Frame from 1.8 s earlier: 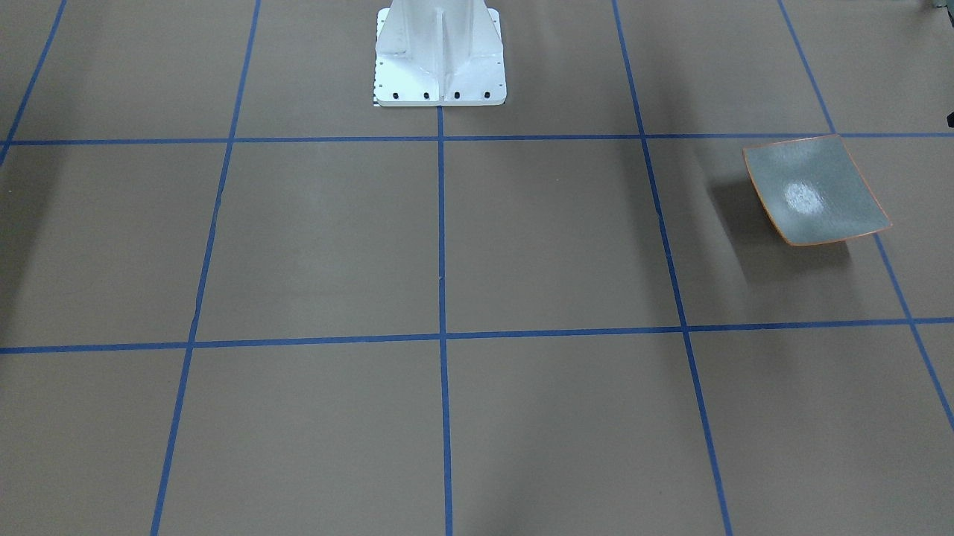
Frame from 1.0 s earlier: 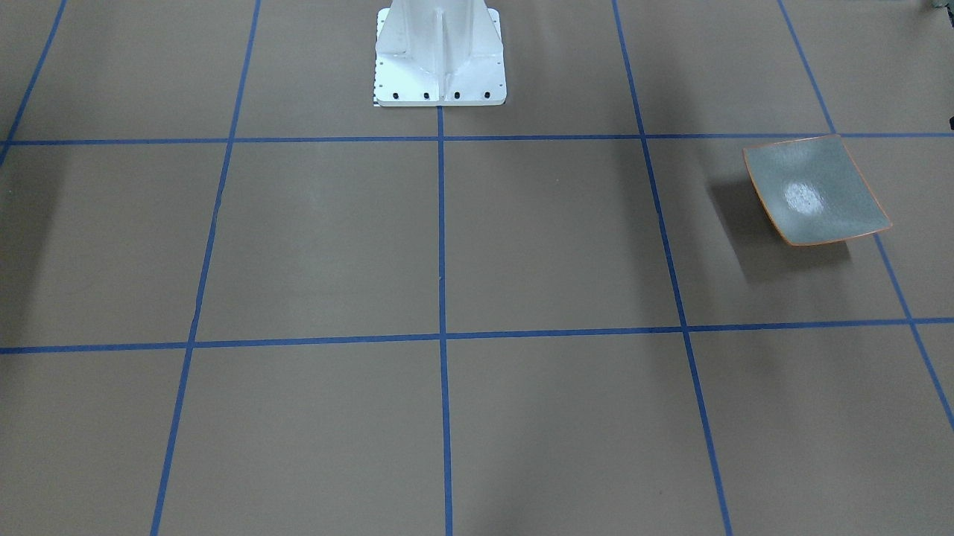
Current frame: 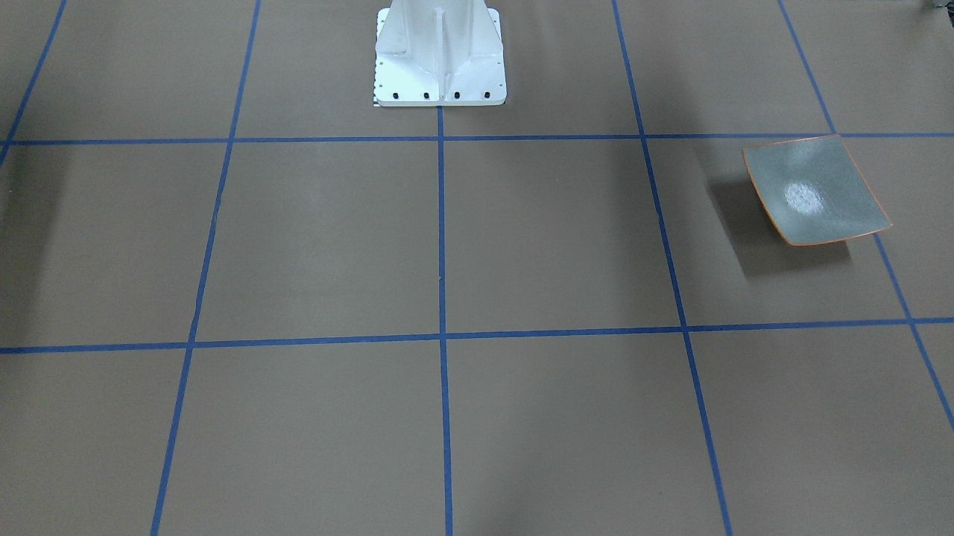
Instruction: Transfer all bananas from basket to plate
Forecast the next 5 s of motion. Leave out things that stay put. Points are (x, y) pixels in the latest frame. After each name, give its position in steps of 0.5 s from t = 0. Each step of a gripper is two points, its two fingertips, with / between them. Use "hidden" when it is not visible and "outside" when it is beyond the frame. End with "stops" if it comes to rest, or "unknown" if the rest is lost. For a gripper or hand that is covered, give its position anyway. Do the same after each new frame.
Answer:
yellow banana: hidden hidden hidden hidden hidden hidden hidden hidden hidden (27, 381) (189, 336)
robot's left gripper: outside outside outside outside outside outside outside outside outside outside (897, 248)/(839, 227)
robot's right gripper: outside outside outside outside outside outside outside outside outside outside (194, 315)/(166, 332)

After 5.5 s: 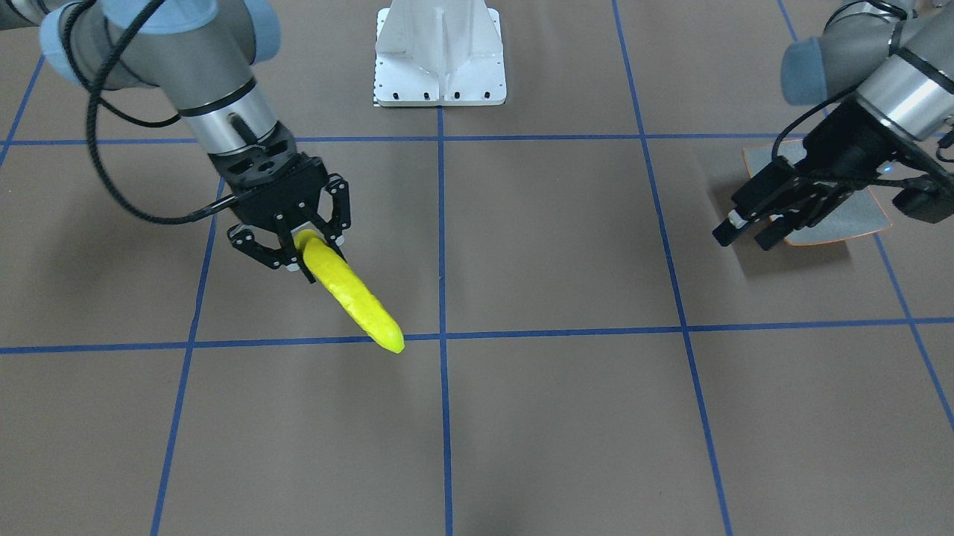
yellow banana: (350, 292) (455, 247) (496, 213) (507, 202) (514, 196) (519, 199) (523, 204) (585, 206) (675, 189) (766, 158) (823, 150)
robot's left gripper: (766, 244)/(725, 238) (641, 226)/(608, 233) (580, 209)/(549, 220) (561, 200)/(529, 211) (547, 195)/(517, 205) (534, 199)/(516, 204) (535, 200)/(521, 204) (592, 212)/(580, 216) (719, 186)/(707, 188) (821, 145)/(808, 140) (850, 152)/(836, 147)
robot's right gripper: (334, 268)/(308, 283) (436, 225)/(412, 238) (479, 195)/(456, 204) (490, 183)/(468, 192) (494, 179)/(473, 188) (500, 176)/(475, 186) (518, 156)/(464, 180) (482, 189)/(420, 217) (357, 261)/(286, 288) (243, 305)/(164, 337) (188, 310)/(106, 346)

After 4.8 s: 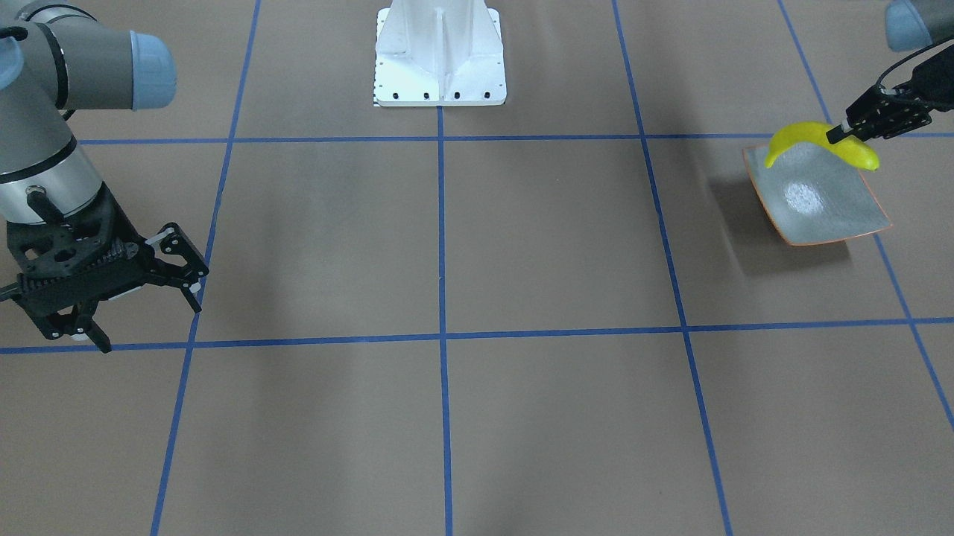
yellow banana: (820, 140) (827, 164) (834, 188) (833, 199) (825, 197) (816, 196) stops
robot's left gripper: (842, 145)/(829, 139) (855, 161)/(841, 155) (862, 165)/(840, 156) (874, 169)/(848, 157) (906, 176)/(871, 159) (908, 179)/(872, 161) (913, 184)/(875, 166) stops
robot's right gripper: (197, 310)/(114, 346) (187, 309)/(104, 346) (187, 309)/(104, 347) (167, 311)/(84, 347) (26, 312)/outside outside outside outside outside outside outside

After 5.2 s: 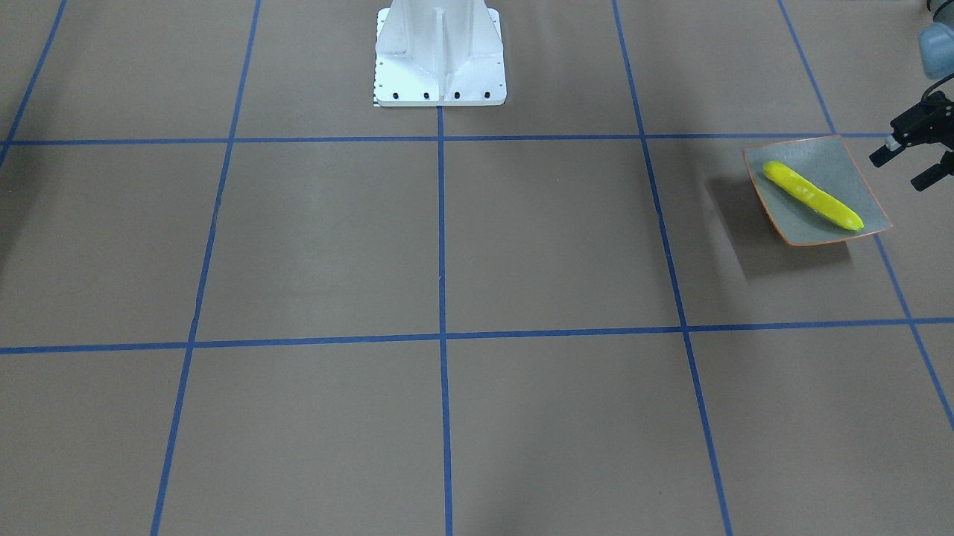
yellow banana: hidden hidden hidden hidden (334, 287) (393, 252) (460, 212) (527, 172) (585, 169) (642, 172) (699, 175)
robot's left gripper: (913, 187)/(874, 164) (912, 186)/(874, 163) (908, 194)/(867, 168) (870, 214)/(827, 180) (778, 221)/(737, 188) (661, 197)/(618, 162) (590, 159)/(551, 115) (559, 139)/(524, 91) (542, 124)/(528, 104) (557, 130)/(543, 111) (668, 145)/(655, 132)
robot's right gripper: outside outside outside (113, 375)/(83, 376) (327, 302)/(302, 303) (450, 246)/(424, 249) (527, 187)/(501, 193) (553, 156)/(527, 166) (555, 151)/(529, 162) (550, 150)/(489, 179) (435, 231)/(375, 246)

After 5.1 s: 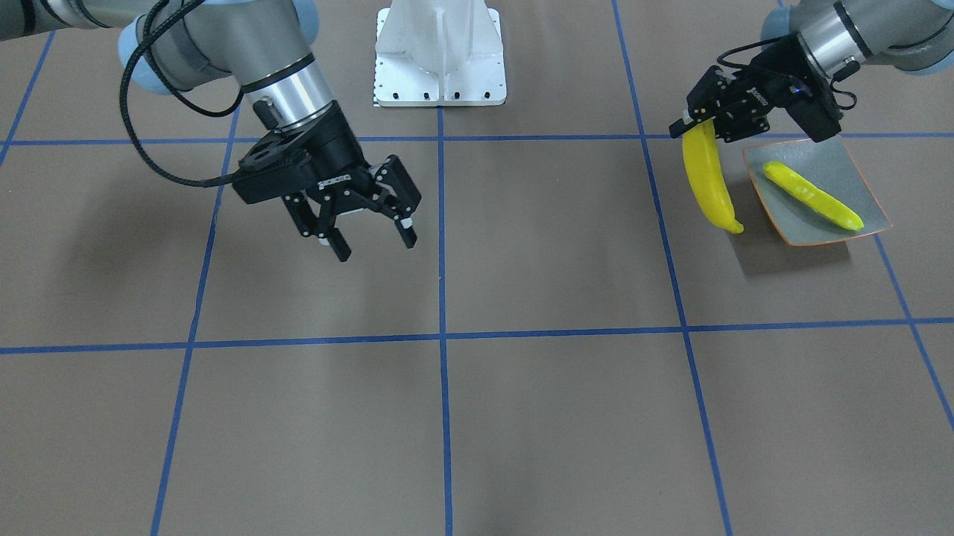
yellow banana: (707, 176) (780, 163) (822, 158) (841, 173) stops
robot's left gripper: (681, 145)/(668, 134) (756, 138)/(742, 132) (808, 125)/(793, 122) (820, 149)/(804, 147) (850, 162)/(807, 157) (852, 159)/(812, 147) (870, 182)/(829, 161) (867, 190)/(825, 167) stops
robot's right gripper: (416, 243)/(356, 256) (267, 302)/(200, 310) (171, 314)/(98, 324) (163, 315)/(90, 324) (161, 313)/(89, 323) (144, 314)/(71, 324) (39, 303)/outside outside outside outside outside

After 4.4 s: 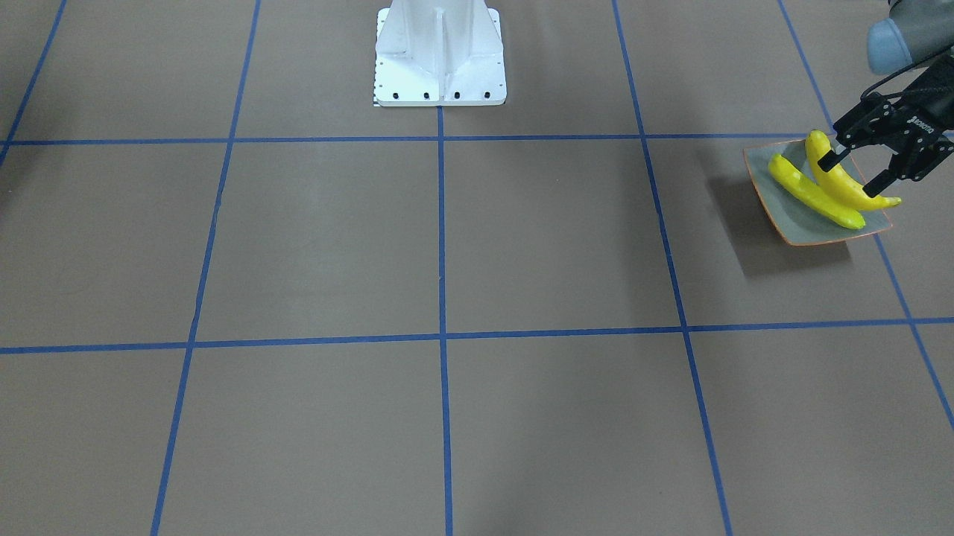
yellow banana with dark tip: hidden hidden hidden hidden hidden hidden (59, 351) (251, 299) (361, 254) (416, 214) (450, 191)
robot's left gripper: (865, 195)/(822, 170) (864, 196)/(821, 171) (863, 197)/(820, 172) (862, 197)/(819, 172) (849, 203)/(807, 177) (744, 208)/(706, 177) (624, 196)/(585, 161) (540, 167)/(501, 129) (511, 148)/(472, 107) (501, 141)/(462, 100) (498, 138)/(460, 97)
robot's right gripper: outside outside outside outside outside outside (54, 363)/(29, 359) (268, 309)/(244, 306) (392, 240)/(369, 242) (448, 193)/(425, 199) (481, 171)/(458, 178)

